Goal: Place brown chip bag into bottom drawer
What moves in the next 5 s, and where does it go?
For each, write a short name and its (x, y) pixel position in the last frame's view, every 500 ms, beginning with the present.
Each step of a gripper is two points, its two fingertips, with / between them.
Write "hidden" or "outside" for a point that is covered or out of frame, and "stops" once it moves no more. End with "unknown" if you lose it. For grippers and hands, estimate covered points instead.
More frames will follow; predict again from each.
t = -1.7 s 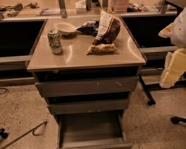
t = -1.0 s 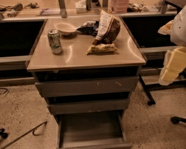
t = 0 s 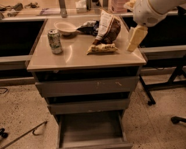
brown chip bag: (106, 33) (106, 33) (106, 33) (106, 33) (106, 33) (106, 34) (105, 35) (104, 36) (103, 36) stops
robot gripper: (124, 6)/(128, 52) (116, 2)/(120, 44) (112, 1)/(117, 42) (109, 2)/(114, 43) (105, 7)/(112, 44) (104, 12)/(112, 45) (104, 16)/(111, 47) (104, 22)/(110, 46) (105, 28)/(108, 44) stops

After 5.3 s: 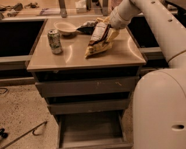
brown chip bag: (101, 37) (104, 35) (104, 35) (104, 35) (108, 41) (111, 48) (113, 54) (115, 72) (117, 96) (118, 115) (119, 118)
robot gripper: (103, 28)/(107, 42) (107, 25)/(110, 39) (107, 25)/(110, 39) (107, 25)/(110, 39) (111, 29)/(116, 44) (116, 34)/(122, 50) (117, 40)/(123, 56) (119, 57)/(125, 74) (121, 84)/(127, 100) (122, 105)/(127, 119) (122, 108)/(128, 122)

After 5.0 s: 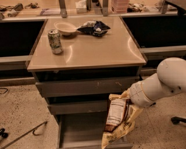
brown chip bag: (119, 118) (121, 125) (121, 126) (119, 127) (118, 129) (115, 129) (110, 129) (105, 130) (102, 132) (99, 133) (98, 131)
robot gripper: (122, 108)/(128, 122) (124, 115)/(129, 128) (123, 118)/(127, 130) (120, 120)/(124, 131) (119, 122)/(123, 133) (116, 123)/(120, 133) (111, 123)/(114, 133) (107, 124)/(110, 134) (103, 126)/(106, 135) (100, 128)/(103, 137) (100, 126)/(102, 135)

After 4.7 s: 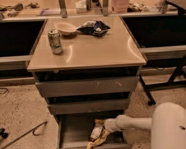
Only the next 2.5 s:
brown chip bag: (98, 133) (98, 130) (98, 129) (98, 128) (98, 126) (99, 123)
robot gripper: (100, 128)/(102, 137) (100, 125)/(102, 135) (100, 123)/(101, 133) (100, 122)/(101, 132) (101, 119)/(102, 133) (101, 115)/(103, 134)

